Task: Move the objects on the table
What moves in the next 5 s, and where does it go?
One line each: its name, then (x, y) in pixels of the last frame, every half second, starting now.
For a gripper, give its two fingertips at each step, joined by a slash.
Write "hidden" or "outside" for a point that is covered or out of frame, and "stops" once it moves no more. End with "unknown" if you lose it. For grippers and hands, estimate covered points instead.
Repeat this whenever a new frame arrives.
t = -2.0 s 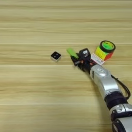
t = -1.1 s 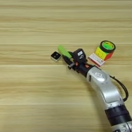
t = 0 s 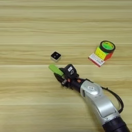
red and white staple box: (97, 60) (97, 60) (97, 60) (97, 60) (97, 60) (96, 60) (88, 58) (85, 58) (85, 58) (83, 58) (76, 59)
robot gripper: (54, 73)/(59, 68) (51, 69)/(60, 60) (66, 57)/(82, 48) (79, 61)/(96, 55) (91, 64)/(109, 61) (88, 63)/(105, 60) (77, 64)/(94, 60) (74, 64)/(91, 60) (74, 61)/(90, 57) (75, 59)/(87, 56) (71, 60)/(79, 57)

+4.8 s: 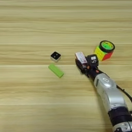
red and white staple box: (81, 58) (68, 60) stops
black tape roll: (107, 46) (107, 46) (107, 46) (107, 46) (107, 46) (107, 46) (107, 46) (108, 46) (108, 45) (98, 41) (84, 46)
robot gripper: (75, 59)/(85, 57) (64, 61)/(71, 58) (64, 57)/(75, 52) (68, 51)/(84, 45) (88, 39)/(108, 37) (99, 41)/(117, 42) (98, 44)/(116, 43) (99, 44)/(115, 43) (99, 43)/(114, 42) (89, 40)/(104, 39) (76, 45)/(91, 43)

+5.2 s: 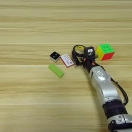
green rectangular block: (56, 71) (56, 71) (56, 71) (56, 71) (56, 71) (56, 71) (56, 71) (56, 71) (56, 71) (55, 71) (52, 71)
black tape roll: (80, 51) (79, 55) (79, 56) stops
robot gripper: (72, 50)/(86, 48) (72, 54)/(85, 51) (72, 55)/(86, 51) (68, 56)/(85, 52) (62, 59)/(79, 52) (55, 68)/(71, 59) (47, 81)/(63, 70) (47, 80)/(62, 69) (47, 78)/(60, 68) (50, 76)/(58, 70) (51, 75)/(56, 70)

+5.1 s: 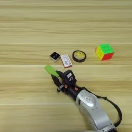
green rectangular block: (52, 71) (57, 64) (92, 46) (110, 47) (111, 48) (110, 48) (109, 48) stops
robot gripper: (51, 74)/(56, 71) (56, 68)/(61, 64) (90, 49)/(96, 46) (107, 48)/(114, 47) (109, 49)/(116, 48) (106, 49)/(116, 47) (104, 48)/(116, 47) (88, 52)/(103, 49) (64, 59)/(81, 52) (58, 65)/(74, 58) (58, 66)/(72, 60)

